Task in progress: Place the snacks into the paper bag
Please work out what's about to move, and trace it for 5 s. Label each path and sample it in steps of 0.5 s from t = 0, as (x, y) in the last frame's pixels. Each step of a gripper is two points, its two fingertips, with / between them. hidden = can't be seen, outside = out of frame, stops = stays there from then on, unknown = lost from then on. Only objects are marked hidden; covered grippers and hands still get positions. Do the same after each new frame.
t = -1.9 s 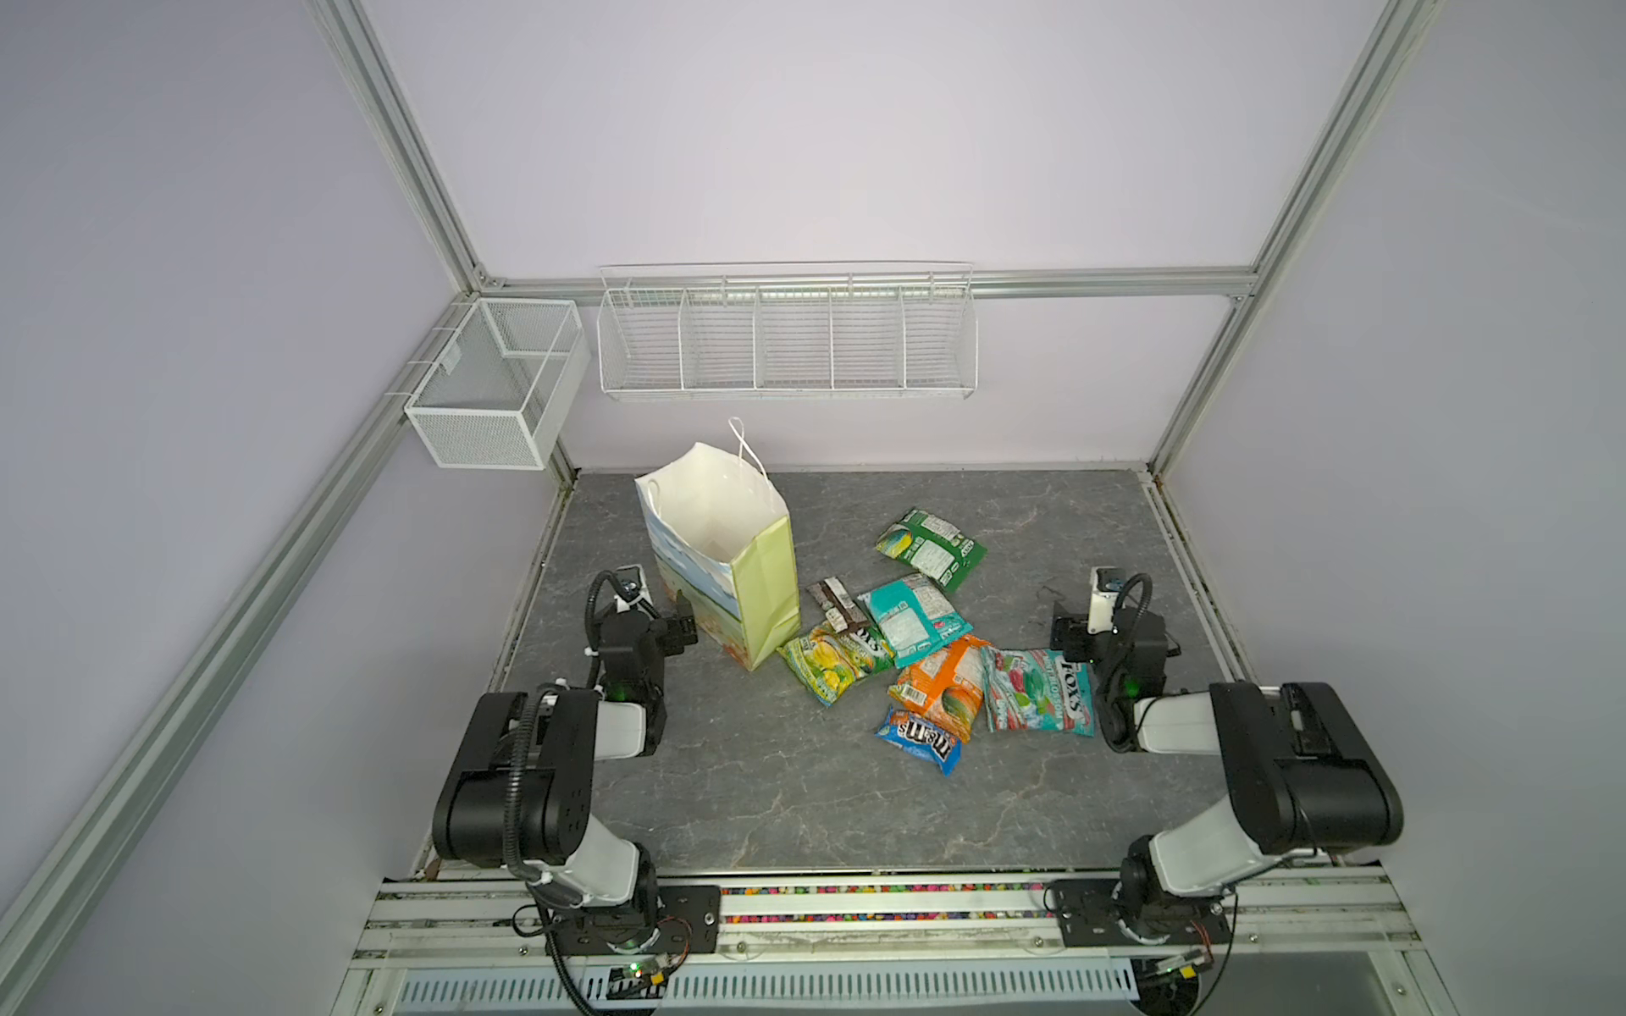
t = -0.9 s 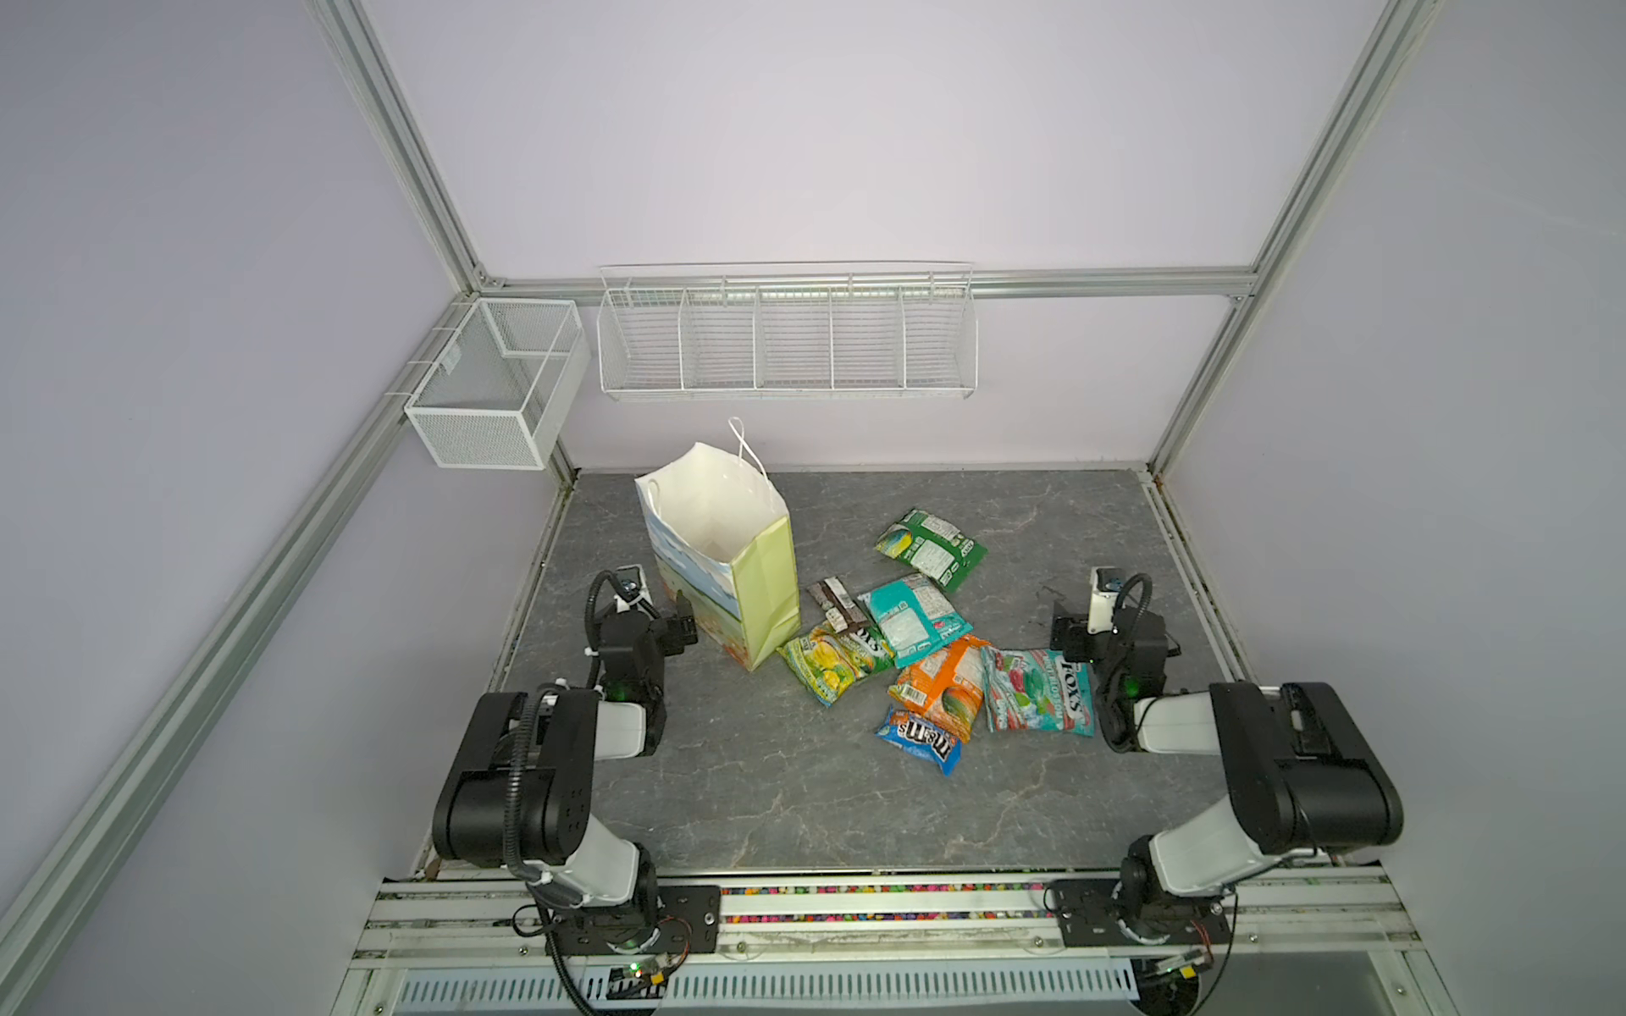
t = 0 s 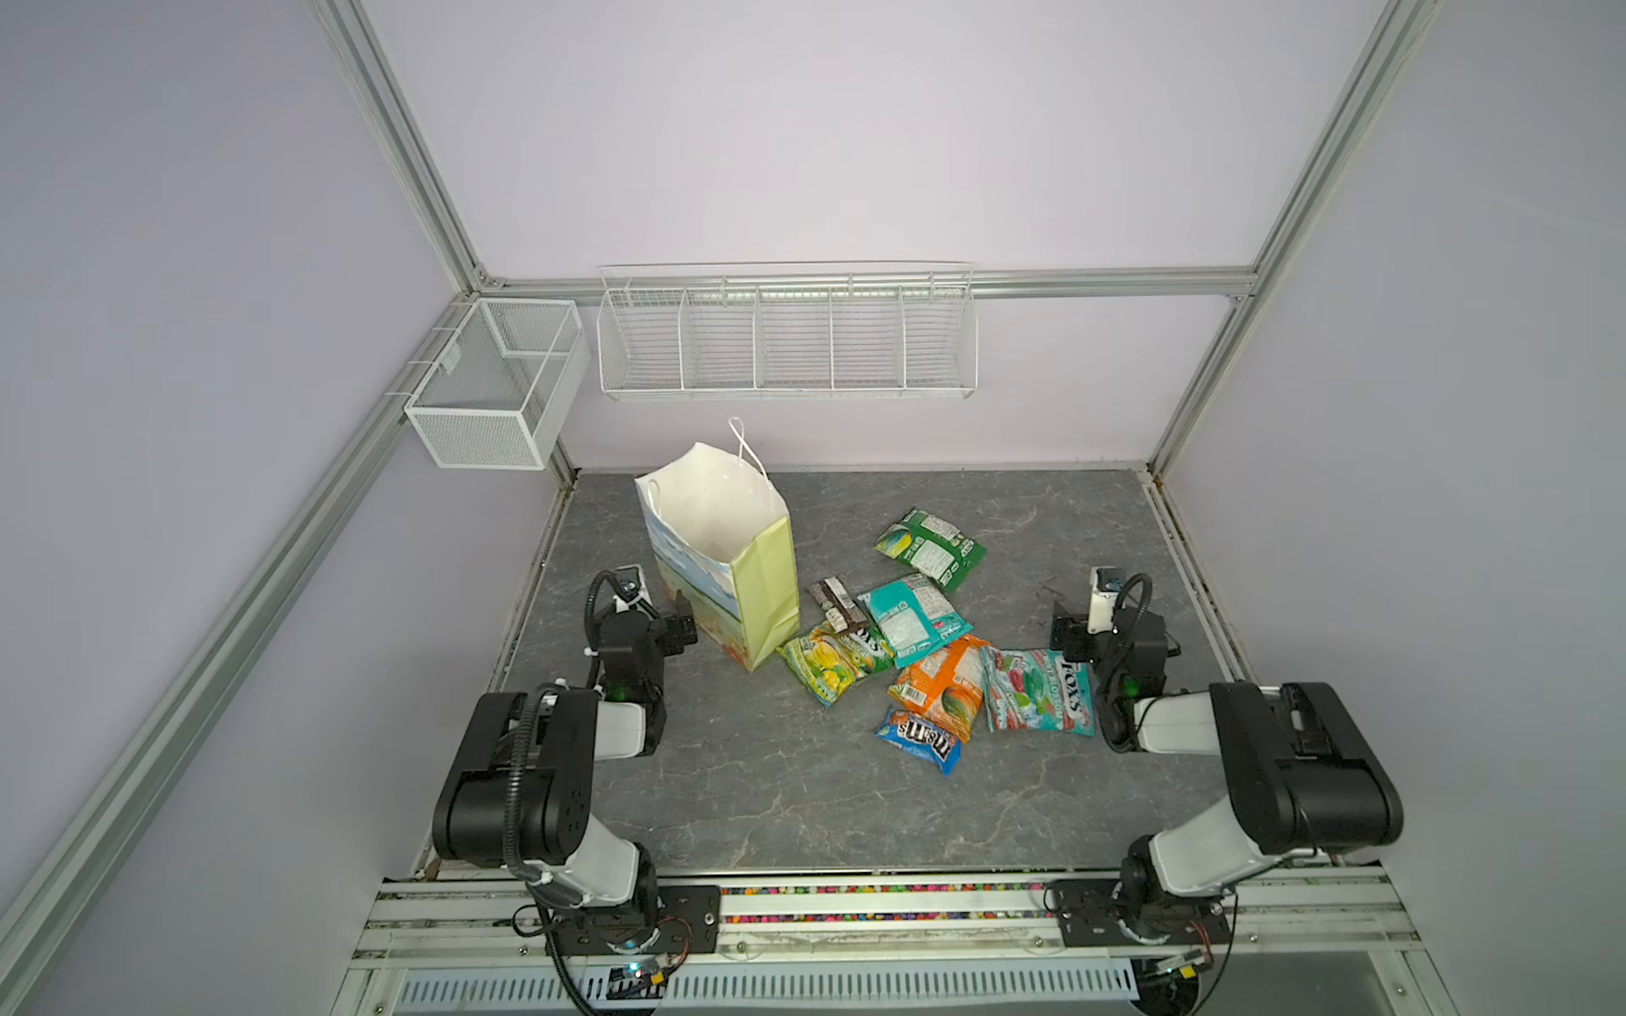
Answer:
left gripper: (660, 602)/(686, 597) (653, 594)/(678, 589) (624, 558)/(650, 553) (632, 582)/(657, 601) (642, 567)/(668, 595) (653, 537)/(681, 568) (667, 511)/(697, 543) (672, 507)/(700, 535) (675, 513)/(696, 533) (678, 518)/(691, 531) (672, 534)/(678, 543)
right gripper: (1054, 607)/(1057, 638) (1057, 605)/(1057, 635) (1052, 599)/(1052, 632) (1086, 565)/(1076, 598) (1082, 589)/(1078, 625) (1068, 622)/(1075, 661) (1064, 632)/(1075, 670) stops

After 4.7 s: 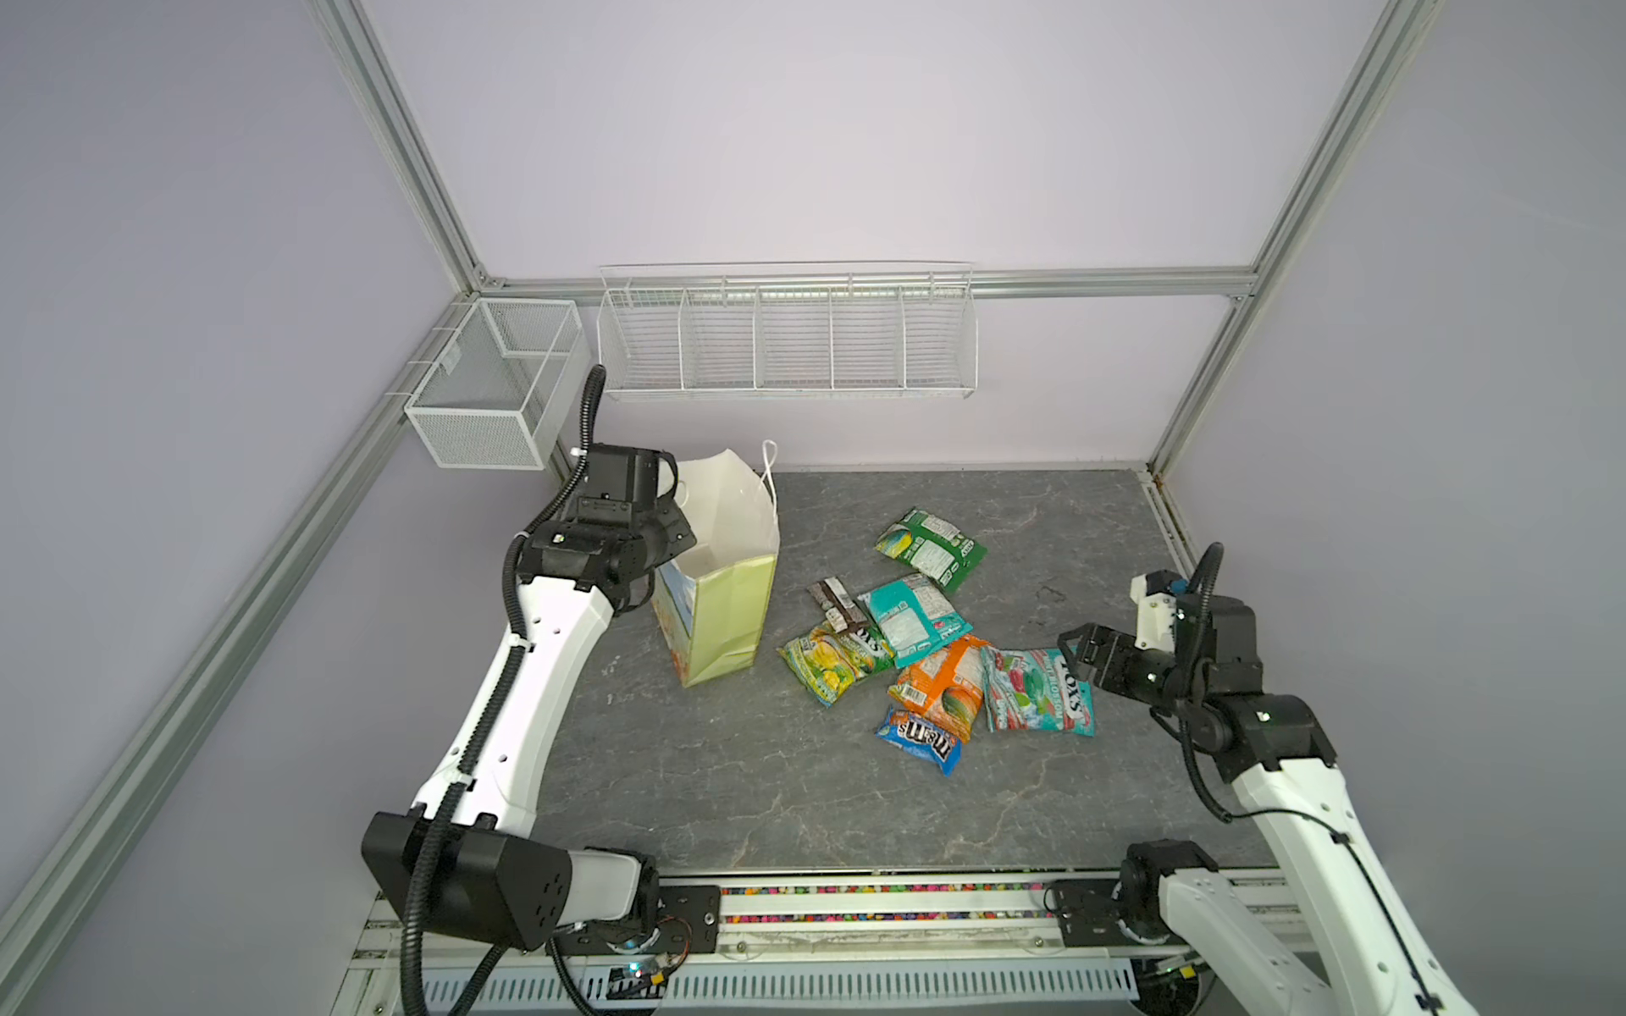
white and green paper bag: (716, 566) (724, 574) (734, 605) (736, 615) (738, 626) (740, 635) stops
left gripper: (678, 523)/(686, 533) (668, 541)/(673, 549) (671, 574)/(676, 582) (673, 587)/(678, 594) (675, 599)/(680, 607) (676, 610)/(681, 618) stops
right gripper: (1060, 638)/(1075, 676) (1049, 640)/(1067, 681) (1039, 645)/(1060, 683) (1046, 660)/(1067, 694) (1053, 674)/(1075, 705) (1067, 684)/(1087, 713) (1065, 676)/(1087, 710) (1068, 677)/(1087, 711) (1074, 694)/(1086, 716) (1079, 710)/(1085, 719) (1082, 705)/(1087, 713)

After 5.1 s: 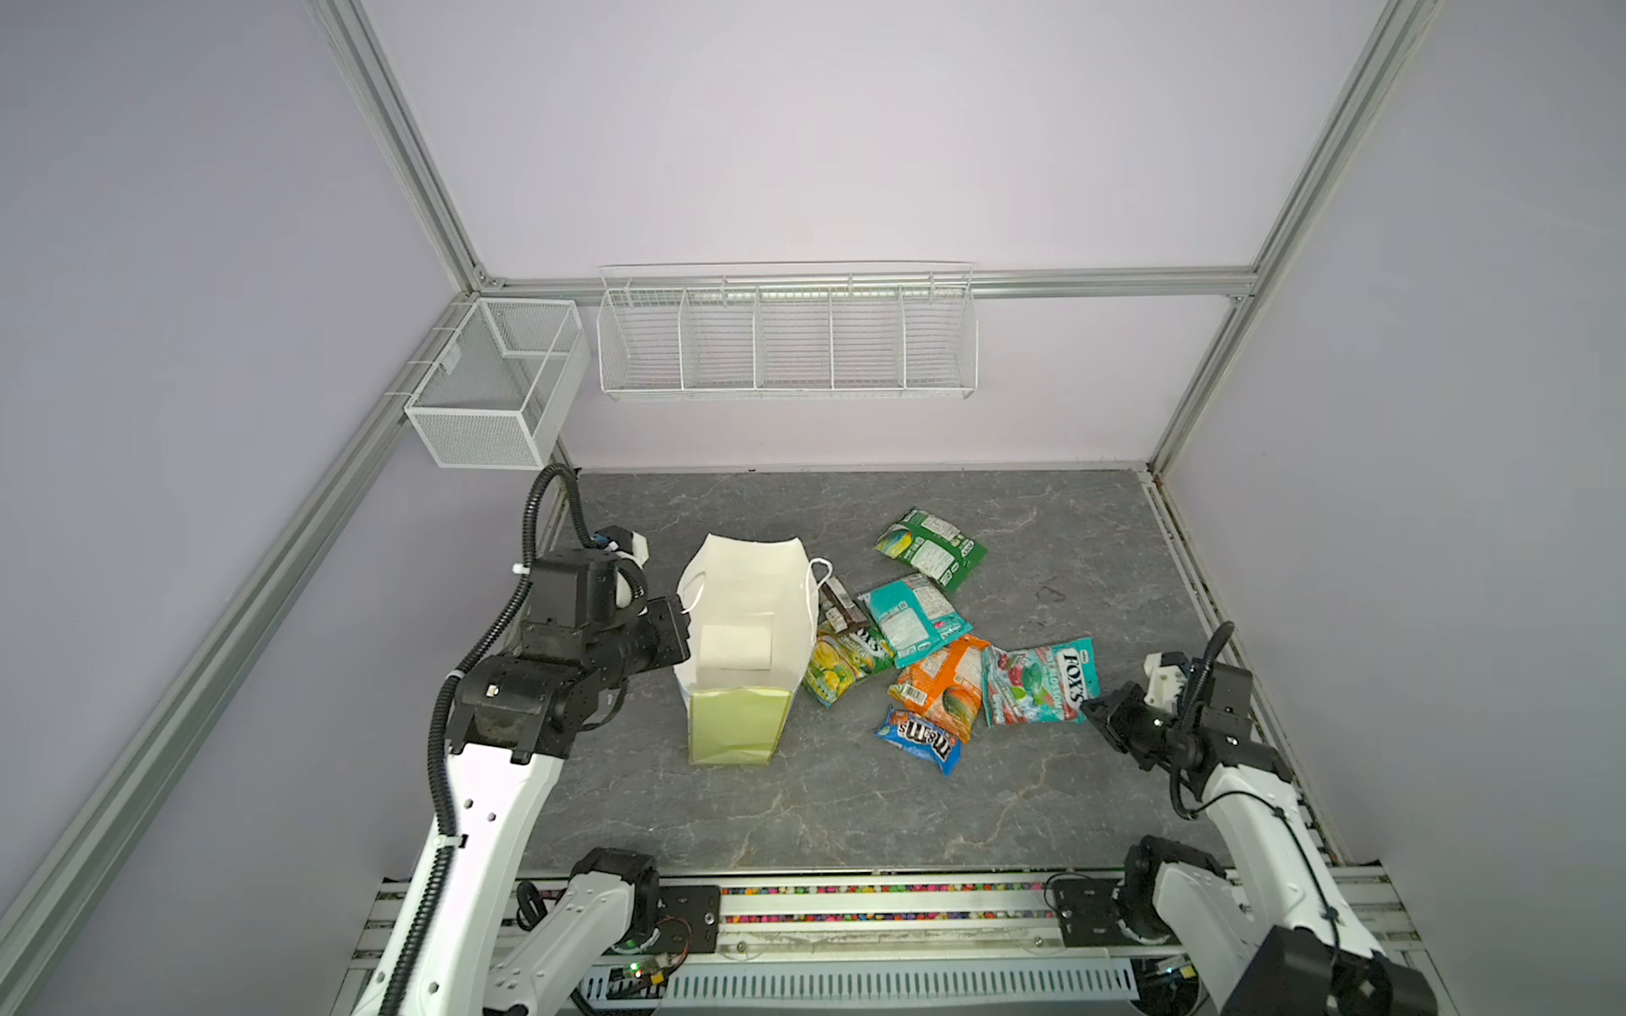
teal Fox's candy packet: (1042, 681) (1044, 673) (1046, 669) (1043, 660) (1039, 645) (1030, 626) (1012, 623) (990, 612) (957, 593) (926, 573) (910, 576)
right gripper: (1082, 704)/(1087, 711) (1080, 683)/(1085, 691) (1074, 671)/(1076, 679) (1069, 660)/(1071, 668) (1065, 645)/(1067, 652) (1058, 625)/(1060, 633) (1040, 620)/(1043, 628) (1013, 609)/(1016, 617) (980, 593)/(983, 601) (951, 576)/(954, 583) (928, 574)/(931, 581)

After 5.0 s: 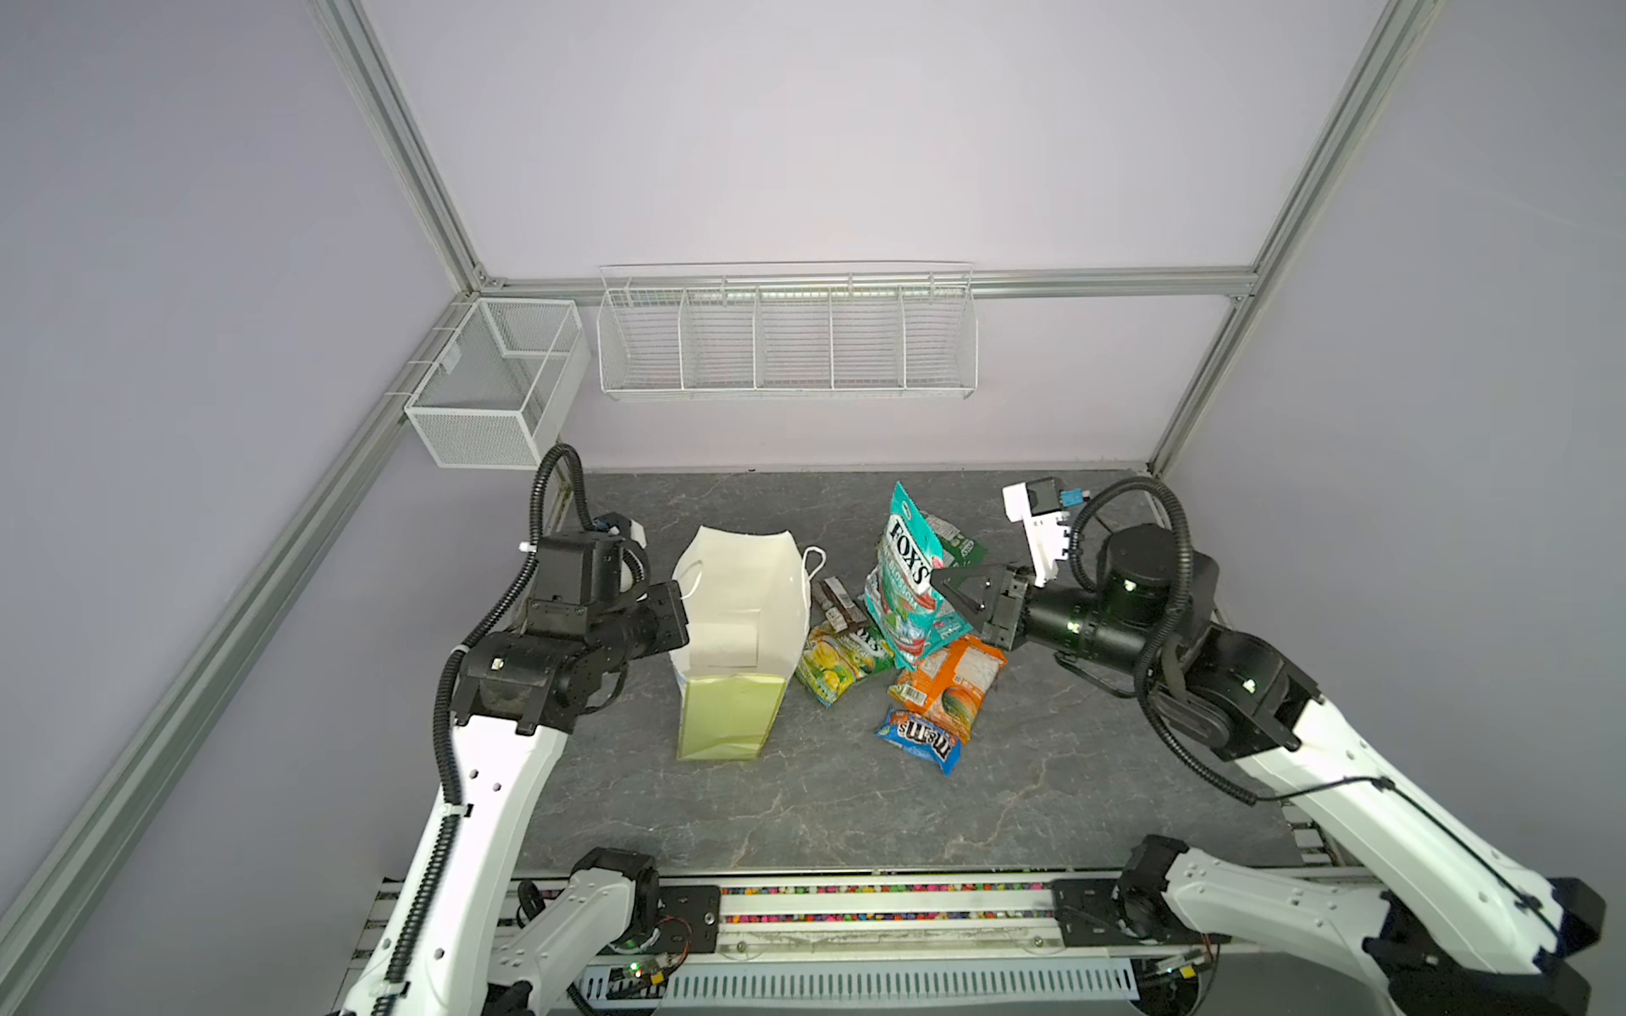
teal Fox's candy packet: (912, 577) (876, 574) (853, 572) (820, 571) (788, 567) (771, 564) (770, 573) (775, 591) (777, 601) (780, 602) (766, 636)
right gripper: (930, 574)/(932, 582) (902, 568)/(905, 575) (872, 566)/(875, 574) (834, 565)/(837, 572) (802, 560)/(804, 567) (782, 555)/(785, 563) (775, 563)/(777, 571) (775, 581)/(777, 588) (777, 589)/(780, 596) (777, 589)/(780, 599) (770, 592)/(788, 621)

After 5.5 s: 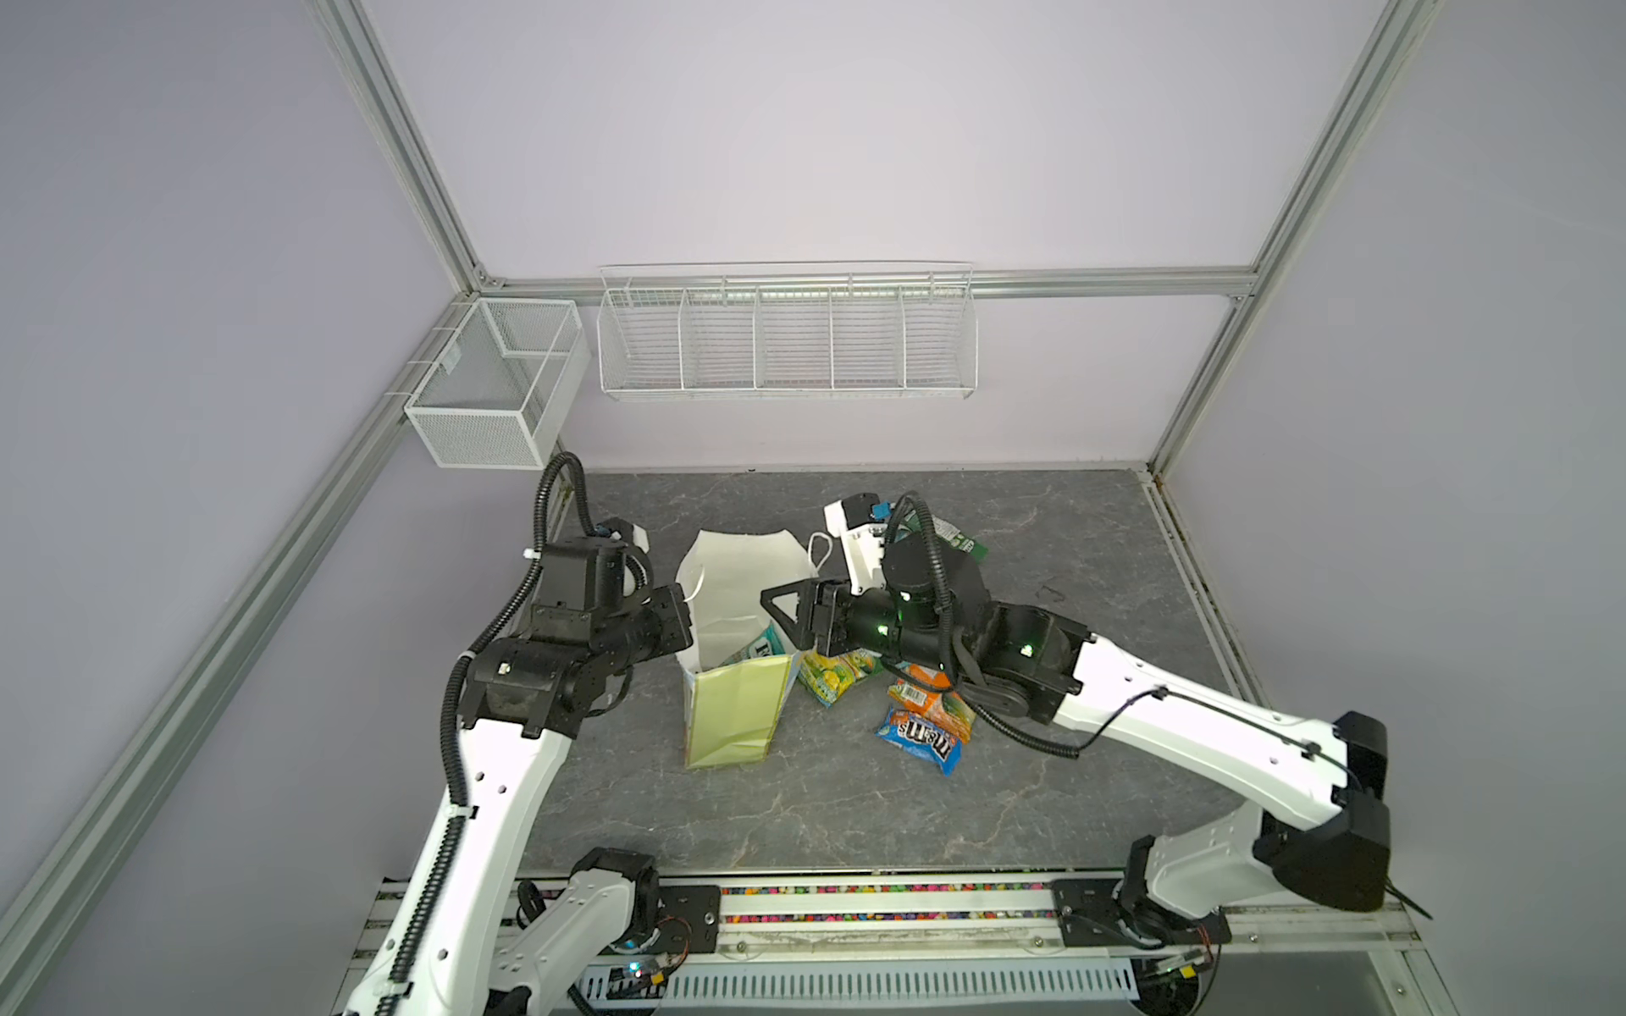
white and green paper bag: (744, 645) (749, 645) (752, 645) (755, 645) (760, 642) (767, 630) stops
left gripper: (686, 607)/(691, 615) (688, 608)/(693, 616) (691, 611)/(696, 618) (694, 611)/(699, 619) (699, 601)/(704, 609) (709, 586)/(714, 594) stops
right gripper: (762, 594)/(795, 643) (820, 633)/(853, 683) (881, 684)/(909, 729) (918, 740)/(951, 775) (924, 746)/(958, 779) (919, 739)/(952, 772) (915, 741)/(945, 768) (922, 745)/(949, 771) (916, 743)/(944, 768) stops

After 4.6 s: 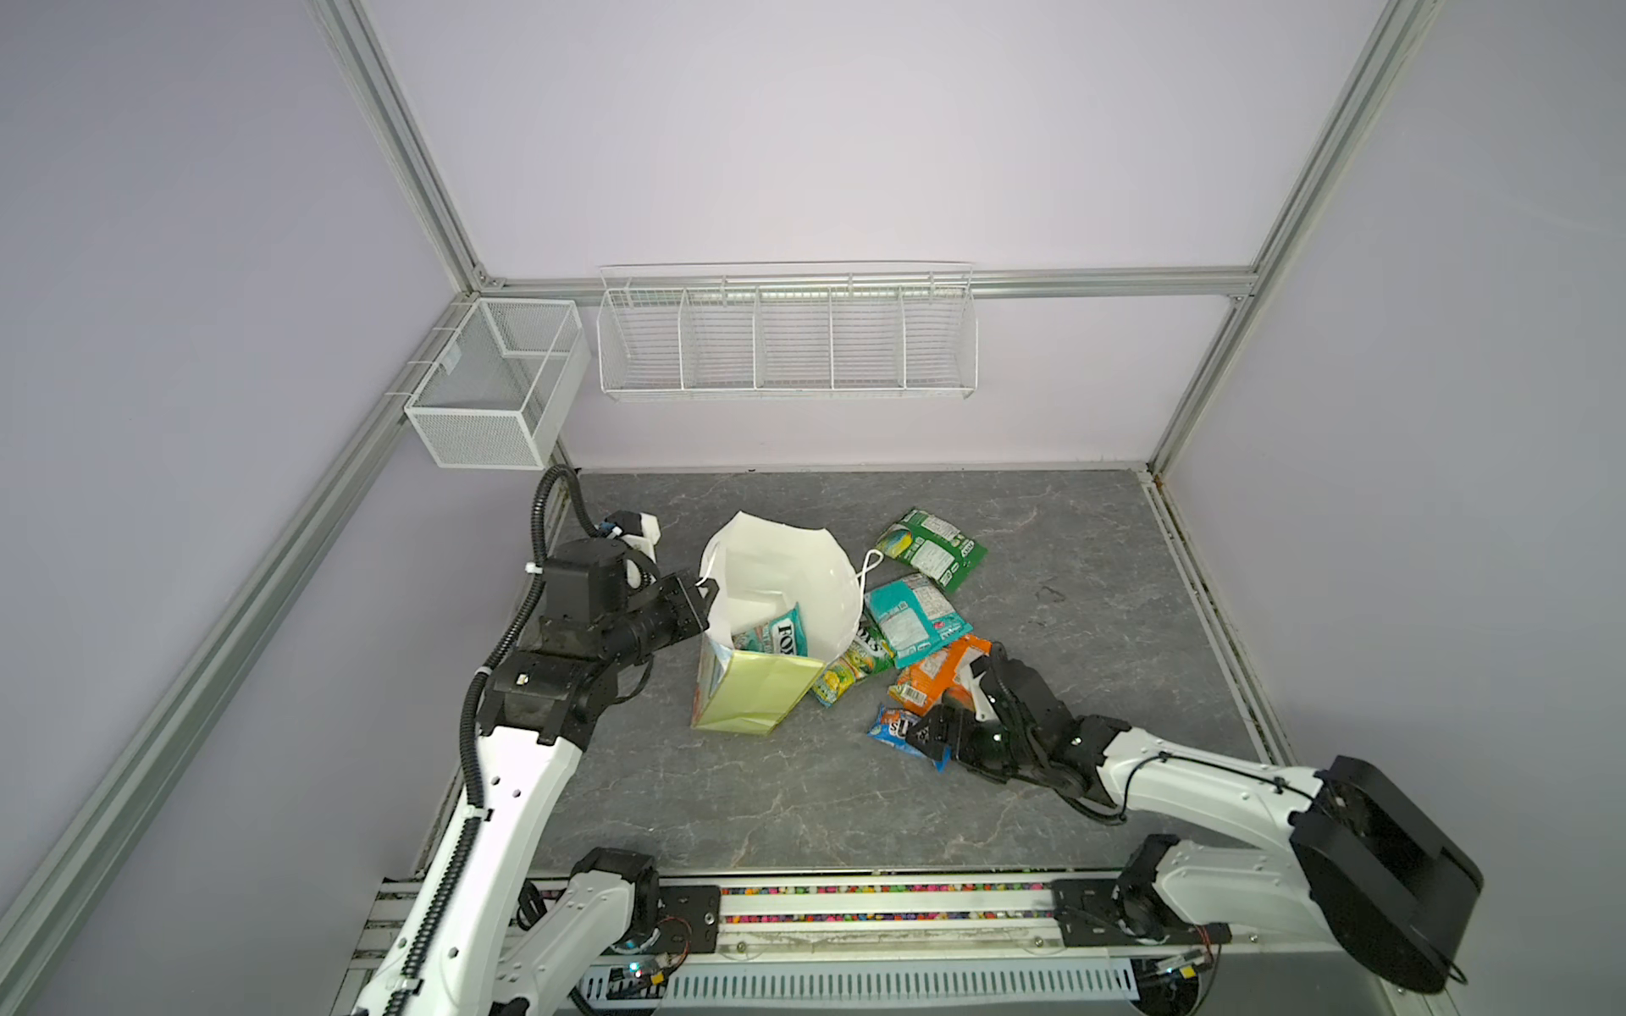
blue M&M's packet: (910, 737) (910, 737) (914, 737) (915, 737) (917, 739) (915, 731) (918, 717) (922, 710) (922, 697) (920, 682) (917, 669)
right gripper: (907, 734)/(932, 759) (922, 739)/(938, 759) (925, 744)/(935, 755) (929, 742)/(935, 750) (937, 739)/(940, 747) (935, 731)/(938, 738) (938, 719)/(941, 727) (945, 711)/(947, 719) (947, 697)/(949, 705) (944, 682)/(946, 689) (940, 669)/(943, 676)

